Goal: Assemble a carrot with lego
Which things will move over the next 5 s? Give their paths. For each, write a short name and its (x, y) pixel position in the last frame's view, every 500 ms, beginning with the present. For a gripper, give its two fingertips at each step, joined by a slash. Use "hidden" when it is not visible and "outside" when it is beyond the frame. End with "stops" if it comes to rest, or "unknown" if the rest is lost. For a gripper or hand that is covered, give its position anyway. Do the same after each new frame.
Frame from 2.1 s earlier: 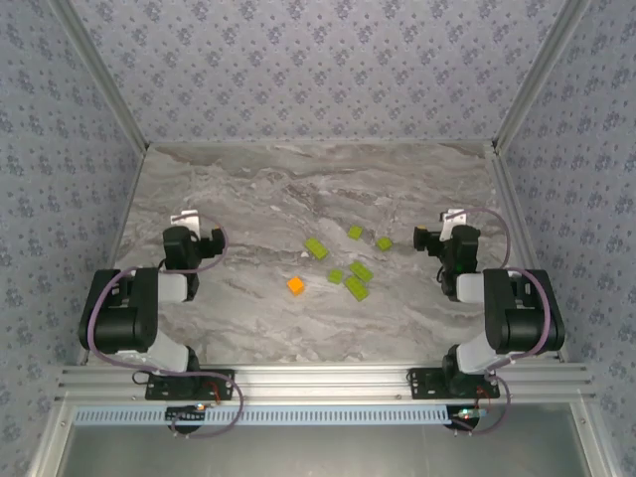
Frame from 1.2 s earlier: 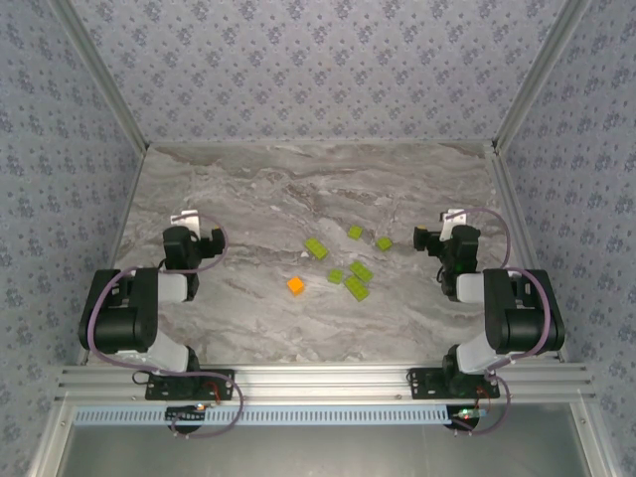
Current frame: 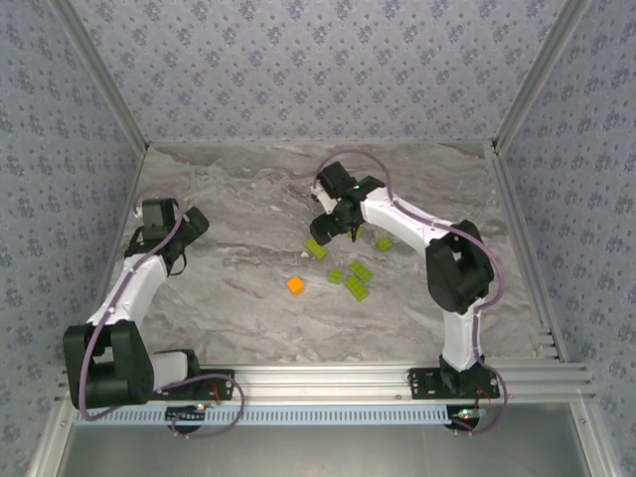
long green lego brick: (316, 248) (316, 248) (316, 248) (316, 248) (317, 249) (318, 250) (318, 250) (303, 272) (295, 282) stops
robot's left gripper: (169, 241)/(196, 220) (179, 253)/(204, 232) (181, 259)/(207, 238) stops
robot's right gripper: (321, 235)/(345, 221) (314, 251)/(332, 237) (312, 256)/(326, 242) (312, 255)/(323, 244) (312, 253)/(321, 244) (314, 253)/(321, 247) (315, 251)/(323, 245) (292, 281)/(301, 276) stops

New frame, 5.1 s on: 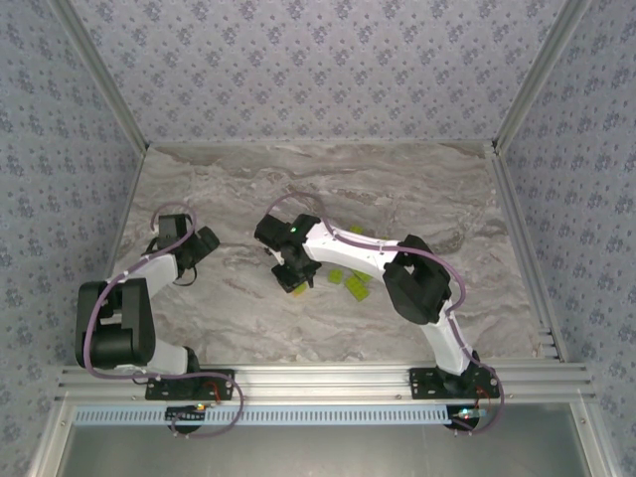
orange square lego brick: (295, 285) (295, 285) (296, 288) (296, 288) (297, 283) (305, 260) stops
long green lego brick: (296, 282) (296, 283) (297, 285) (297, 285) (297, 280) (305, 257) stops
robot's right gripper: (292, 285)/(300, 279) (292, 286)/(300, 280) (292, 288)/(300, 283) (292, 289)/(301, 283) (293, 288)/(301, 282) (301, 256)/(310, 250) (303, 259)/(312, 252) (300, 261)/(320, 246) (345, 281)/(366, 267) (354, 289)/(371, 279) (349, 292)/(362, 285)

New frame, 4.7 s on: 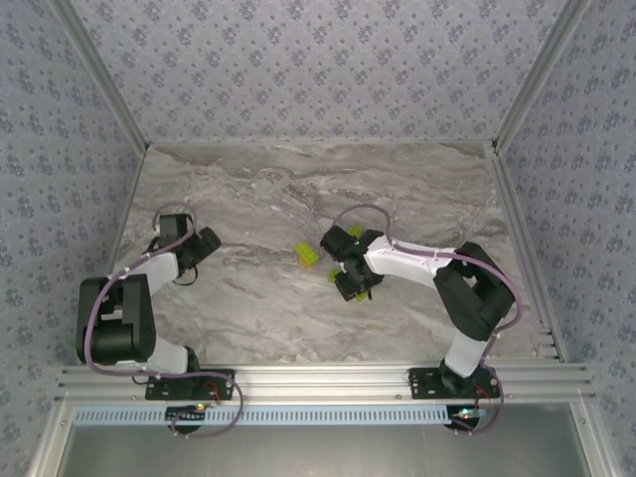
long green lego brick: (356, 288) (356, 290) (350, 276) (320, 255) (312, 250) (309, 251) stops
robot's left gripper: (186, 260)/(210, 241) (186, 260)/(210, 241) (186, 260)/(210, 241) (186, 260)/(210, 241) (189, 258)/(212, 240) (205, 242)/(232, 231) stops
robot's right gripper: (350, 291)/(366, 282) (350, 292)/(360, 286) (343, 267)/(353, 262) (311, 249)/(320, 244) (306, 253)/(315, 247) (303, 252)/(311, 247) (303, 253)/(311, 248) (302, 255)/(310, 249) (302, 257)/(311, 251) stops

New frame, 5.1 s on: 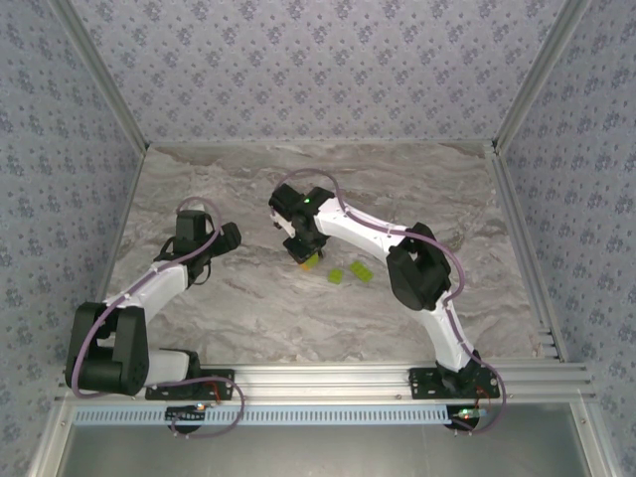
robot's right gripper: (303, 261)/(311, 254) (304, 261)/(311, 255) (302, 259)/(311, 251) (307, 281)/(319, 270) (301, 276)/(321, 258) (316, 262)/(338, 244) (331, 285)/(347, 266) (331, 282)/(343, 267) (333, 280)/(341, 271) (334, 253)/(342, 246) (309, 245)/(317, 239)

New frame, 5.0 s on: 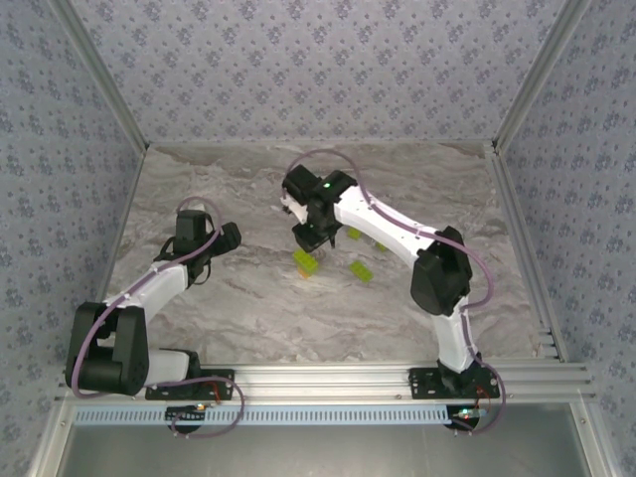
robot's right gripper: (309, 245)/(317, 239) (305, 255)/(313, 249) (302, 258)/(310, 252) (302, 260)/(309, 254) (301, 261)/(309, 255) (303, 266)/(310, 260) (302, 265)/(309, 259) (307, 259)/(315, 253) (308, 259)/(316, 253) (308, 264)/(320, 256) (305, 270)/(327, 253)

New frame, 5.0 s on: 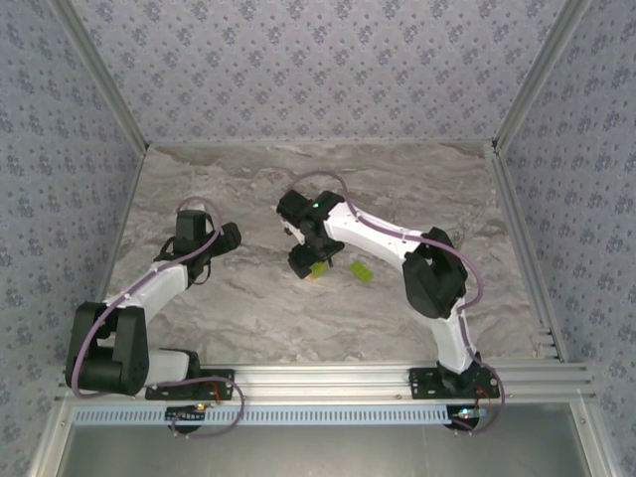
long green lego brick: (361, 270) (361, 270) (361, 270) (361, 270) (362, 267) (341, 250) (317, 252) stops
robot's right gripper: (305, 270)/(327, 254) (336, 264)/(362, 249) (348, 275)/(370, 263) (354, 273)/(367, 265) (357, 272)/(366, 267) (335, 244)/(345, 238) (305, 255)/(313, 249) stops

